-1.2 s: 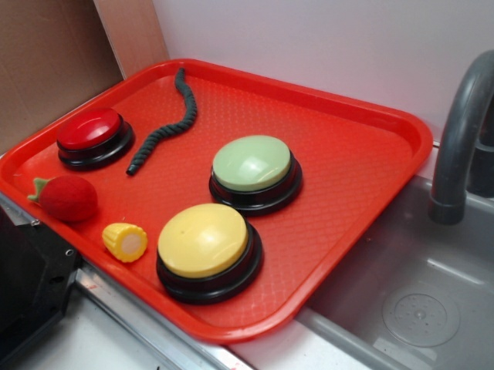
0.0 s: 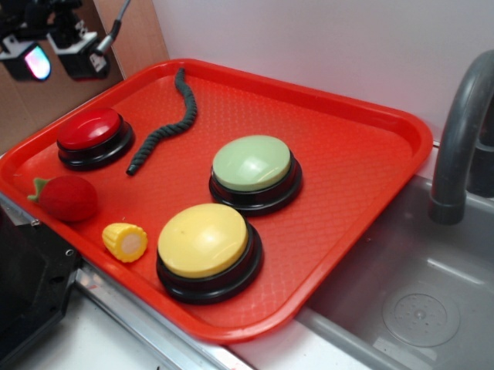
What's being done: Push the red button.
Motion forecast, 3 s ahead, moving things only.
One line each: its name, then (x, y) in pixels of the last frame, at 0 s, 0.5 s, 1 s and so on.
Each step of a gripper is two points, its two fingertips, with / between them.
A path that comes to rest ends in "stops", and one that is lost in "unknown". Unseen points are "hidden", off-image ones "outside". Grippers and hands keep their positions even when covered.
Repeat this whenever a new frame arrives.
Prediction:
robot's right gripper: (46, 75)/(95, 73) (49, 118)/(97, 114) (69, 122)/(114, 121) (74, 118)/(119, 120) (71, 106)/(117, 110) (71, 85)/(118, 91) (68, 72)/(116, 77)

